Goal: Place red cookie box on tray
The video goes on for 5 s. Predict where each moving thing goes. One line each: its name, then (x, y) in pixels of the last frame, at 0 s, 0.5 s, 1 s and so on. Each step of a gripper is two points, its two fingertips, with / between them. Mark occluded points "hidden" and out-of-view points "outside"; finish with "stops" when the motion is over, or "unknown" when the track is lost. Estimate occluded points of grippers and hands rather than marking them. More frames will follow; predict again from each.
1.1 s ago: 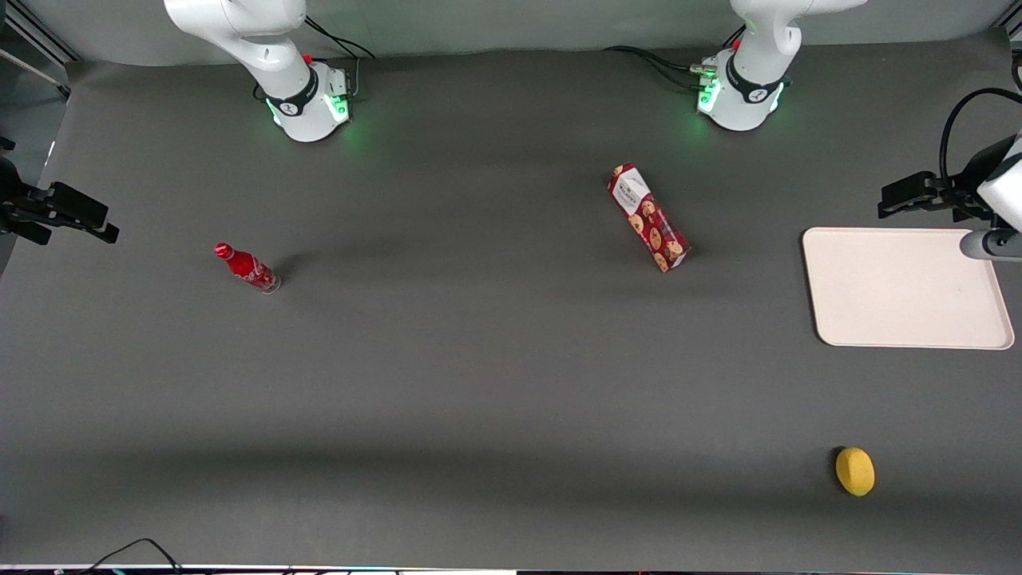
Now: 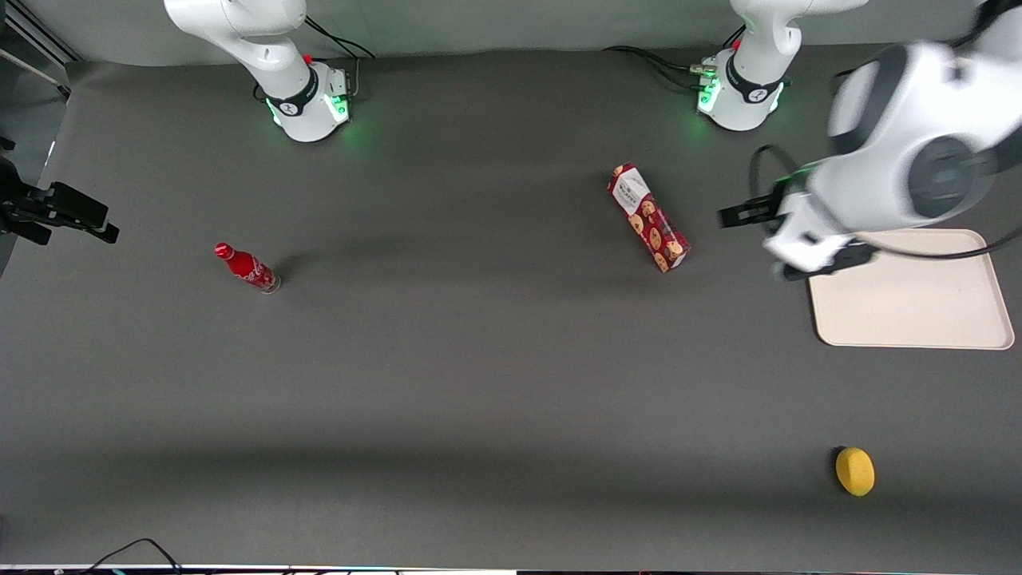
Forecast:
red cookie box: (648, 217) (648, 217) (673, 219) (739, 223) (806, 227) (870, 236) (930, 251) (991, 267) stops
right gripper: (722, 224)/(719, 212) (671, 239)/(679, 228) (665, 251)/(679, 239) (738, 257)/(751, 243) (811, 263)/(823, 247) (878, 270)/(888, 253) (934, 279)/(941, 263) (990, 288)/(993, 274) (987, 290)/(991, 276) outside (956, 212)/(955, 201)

